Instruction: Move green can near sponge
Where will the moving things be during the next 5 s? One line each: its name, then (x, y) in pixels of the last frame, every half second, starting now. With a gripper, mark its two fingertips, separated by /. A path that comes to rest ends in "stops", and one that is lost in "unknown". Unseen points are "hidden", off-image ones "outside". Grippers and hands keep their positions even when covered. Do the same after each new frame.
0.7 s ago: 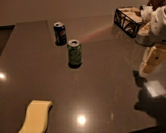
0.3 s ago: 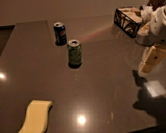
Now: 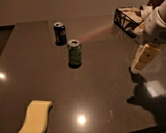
green soda can: (75, 52) (75, 52) (75, 52) (75, 52) (75, 52) (75, 52) (74, 53) (73, 54) (72, 55) (71, 65) (68, 73)
robot gripper with yellow fingers: (134, 71)/(134, 31) (119, 69)/(122, 35) (105, 68)/(111, 38) (92, 68)/(99, 39) (83, 66)/(89, 38) (77, 64)/(82, 37) (73, 62)/(78, 39) (70, 61)/(74, 43) (67, 59)/(71, 46) (67, 70)/(69, 55) (64, 79)/(66, 63)

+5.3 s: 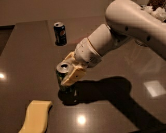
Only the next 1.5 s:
green soda can: (65, 77) (63, 80) (63, 83) (63, 85)
robot gripper with yellow fingers: (62, 84)/(63, 67) (60, 87)/(61, 69) (60, 90)/(60, 73) (59, 92)/(60, 75)

